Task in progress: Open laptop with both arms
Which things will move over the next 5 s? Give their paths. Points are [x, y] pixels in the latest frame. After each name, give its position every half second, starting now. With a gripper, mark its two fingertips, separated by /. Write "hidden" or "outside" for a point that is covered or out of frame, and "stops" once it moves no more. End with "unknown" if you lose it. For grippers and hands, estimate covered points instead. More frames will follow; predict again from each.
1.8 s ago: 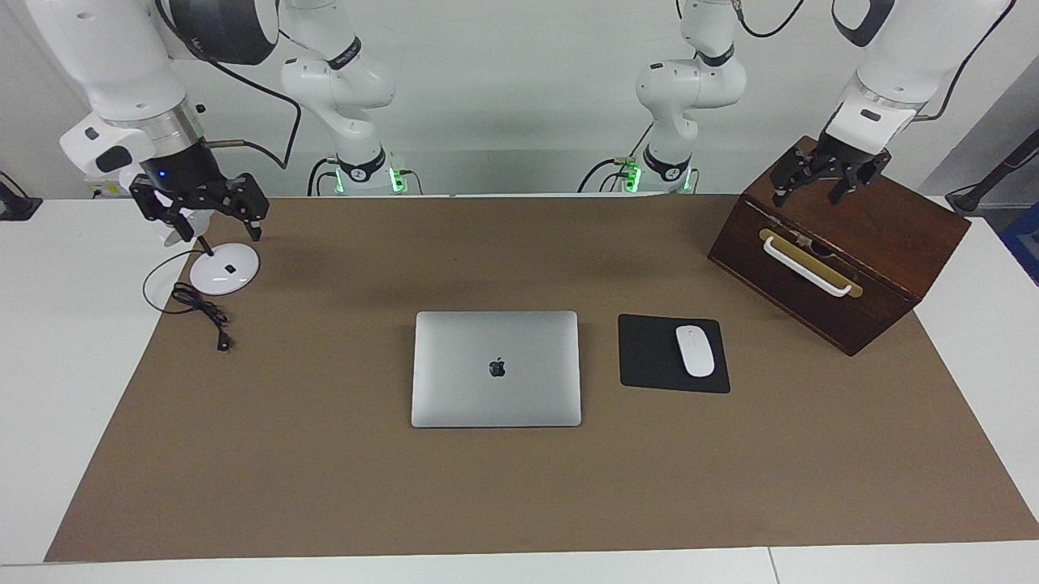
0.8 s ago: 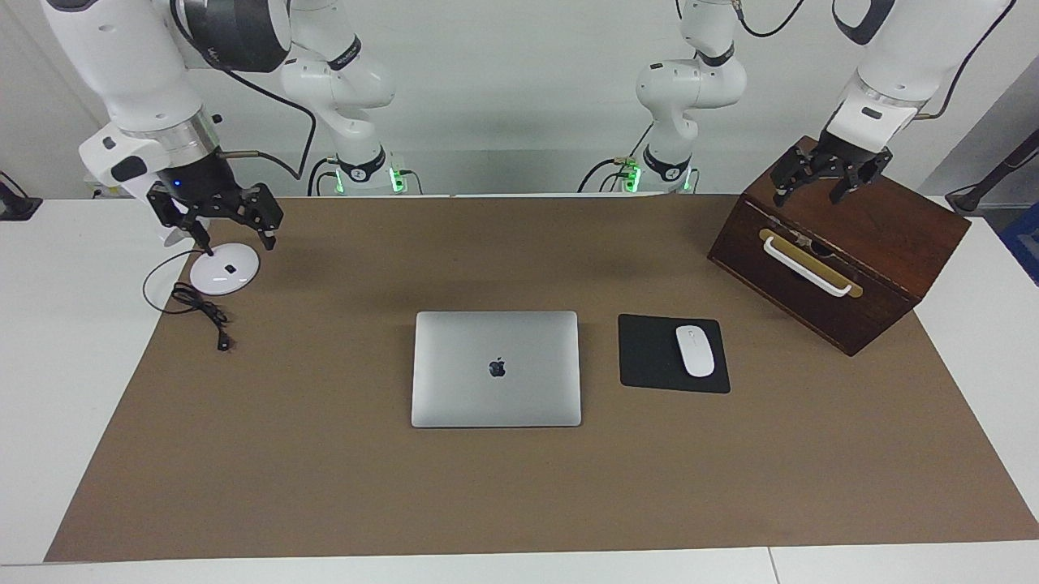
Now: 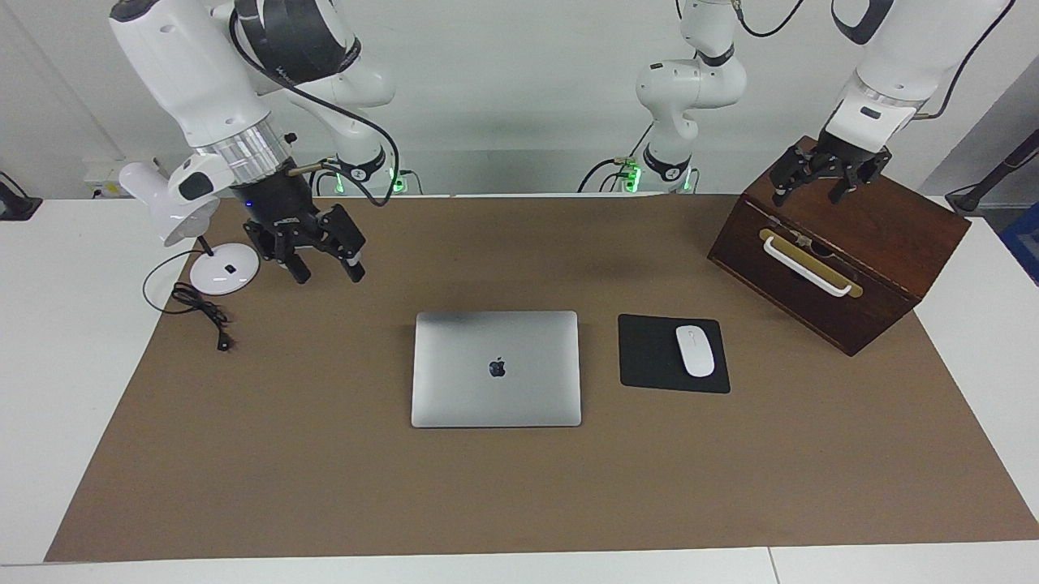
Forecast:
robot's left gripper: [781, 201]/[833, 198] [787, 205]/[818, 202] [798, 211]/[798, 211] [763, 240]/[764, 240] [707, 245]/[707, 245] [676, 258]/[676, 258] [640, 281]/[640, 281] [612, 297]/[613, 297] [600, 301]/[600, 301] [588, 305]/[588, 306] [574, 313]/[575, 313]
robot's right gripper: [306, 280]/[356, 279] [337, 281]/[379, 277] [430, 289]/[464, 282] [475, 352]/[499, 346] [515, 339]/[538, 330] [525, 325]/[543, 317] [517, 325]/[531, 316] [520, 319]/[534, 312] [514, 310]/[525, 308] [502, 298]/[509, 300] [497, 293]/[504, 298]

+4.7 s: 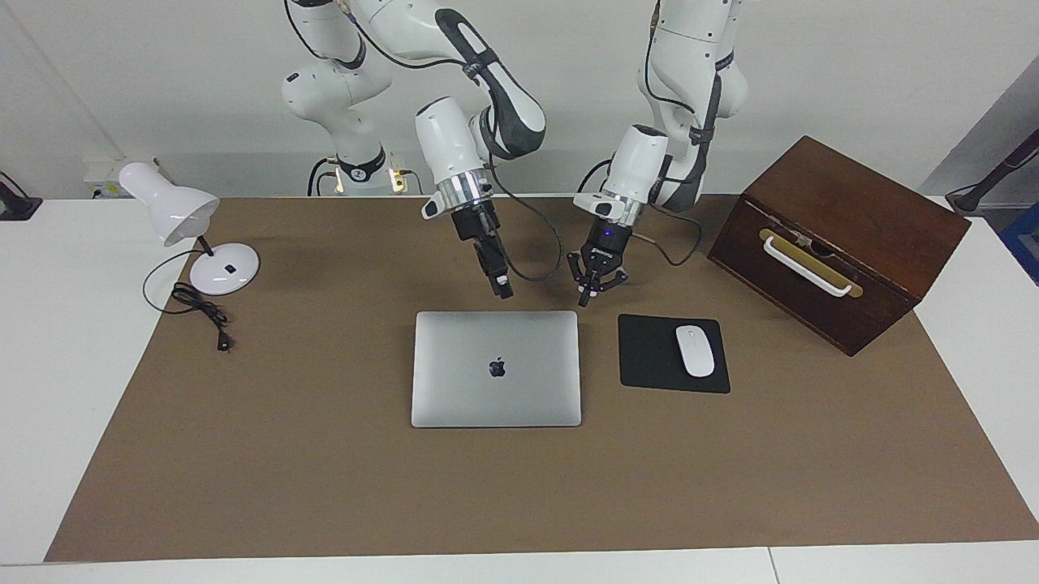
robot's left gripper: [583, 307]/[583, 307] [573, 314]/[573, 315] [559, 310]/[560, 310] [554, 320]/[555, 320] [552, 326]/[553, 326] stops
robot's right gripper: [500, 295]/[507, 298] [496, 293]/[503, 298] [496, 294]/[503, 299] [495, 298]/[503, 304] [497, 303]/[505, 310] [501, 308]/[510, 316] [501, 317]/[511, 325] [501, 324]/[510, 333] [510, 328]/[519, 336] [514, 337]/[523, 344] [516, 341]/[524, 348]

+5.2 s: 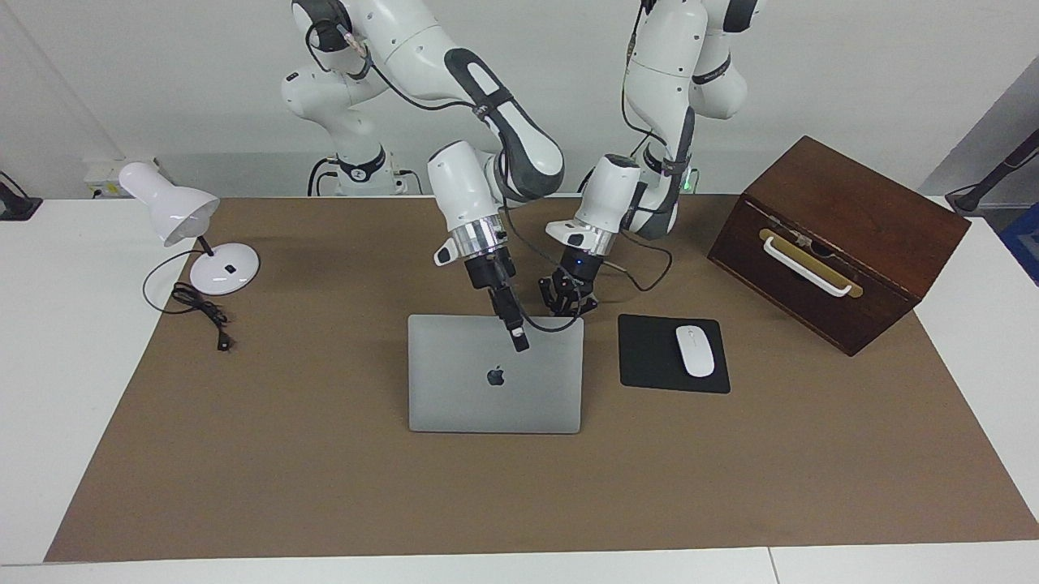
robot's right gripper: [516, 343]/[523, 350] [516, 349]/[522, 356] [513, 357]/[520, 364] [510, 366]/[517, 374] [508, 379]/[516, 388] [502, 387]/[510, 397] [493, 395]/[505, 409] [492, 395]/[504, 409] [496, 389]/[511, 406] [478, 358]/[497, 383] [425, 320]/[454, 342]

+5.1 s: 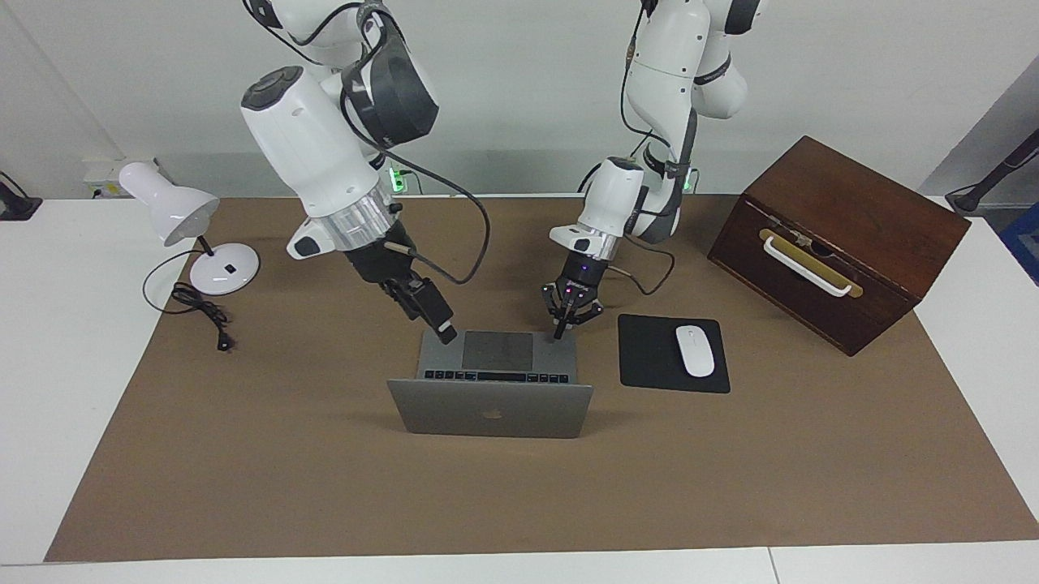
robot's left gripper: [558, 339]/[559, 339] [572, 324]/[573, 324] [620, 287]/[620, 287] [730, 239]/[731, 239] [795, 210]/[808, 211] [803, 198]/[852, 199] [791, 199]/[844, 202] [799, 216]/[853, 217] [795, 209]/[848, 209] stops
robot's right gripper: [415, 317]/[446, 338] [331, 294]/[384, 301] [249, 273]/[314, 269] [187, 241]/[256, 232] [192, 247]/[257, 242] stops

